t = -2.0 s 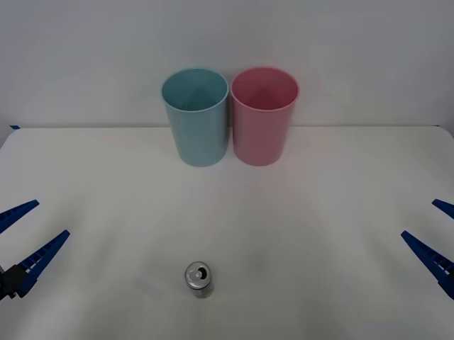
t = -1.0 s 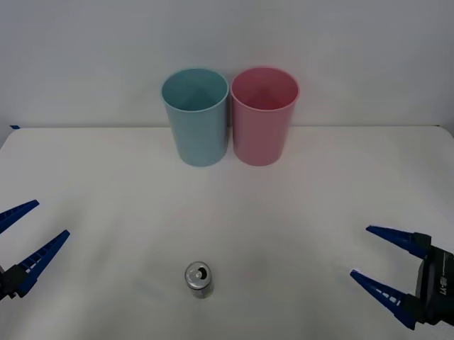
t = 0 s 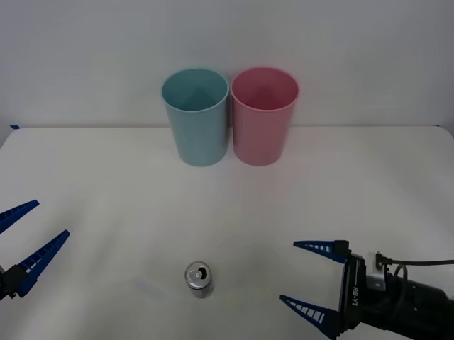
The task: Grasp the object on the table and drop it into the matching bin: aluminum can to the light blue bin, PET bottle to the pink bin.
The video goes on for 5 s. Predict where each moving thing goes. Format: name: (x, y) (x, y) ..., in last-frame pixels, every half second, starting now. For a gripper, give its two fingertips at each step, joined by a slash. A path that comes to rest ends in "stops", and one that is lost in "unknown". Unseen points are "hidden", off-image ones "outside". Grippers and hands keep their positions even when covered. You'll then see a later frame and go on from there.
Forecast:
aluminum can: (199, 280) (199, 280) (199, 280) (200, 279) (201, 275) (204, 271) (215, 259) (236, 234) (257, 210) (272, 166) (271, 115)
robot's right gripper: (284, 296)/(296, 247) (246, 304)/(260, 254) (213, 305)/(228, 257) (193, 301)/(210, 255) (188, 292)/(202, 256) (195, 274)/(196, 271) (204, 266)/(205, 263) (227, 257)/(229, 253) (246, 216)/(247, 213) (259, 155)/(261, 153) (258, 105)/(260, 104)

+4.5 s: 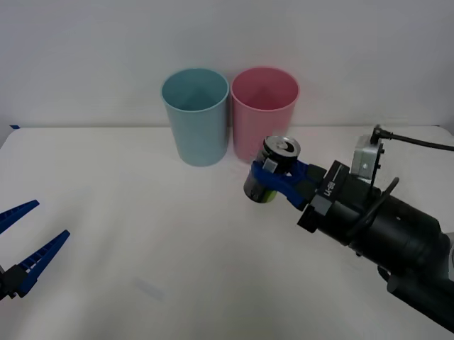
aluminum can: (272, 169) (271, 118) (248, 71) (210, 50) (201, 45) (193, 41) (196, 105) hidden hidden hidden hidden
robot's right gripper: (258, 159)/(260, 157) (259, 109)/(261, 107) (234, 63)/(236, 62) (198, 42)/(201, 41) (185, 32)/(188, 32) (181, 34)/(192, 32) (166, 38)/(206, 30) (173, 53)/(213, 40) (202, 99)/(238, 76) (247, 144)/(276, 113) (300, 190)/(326, 155)

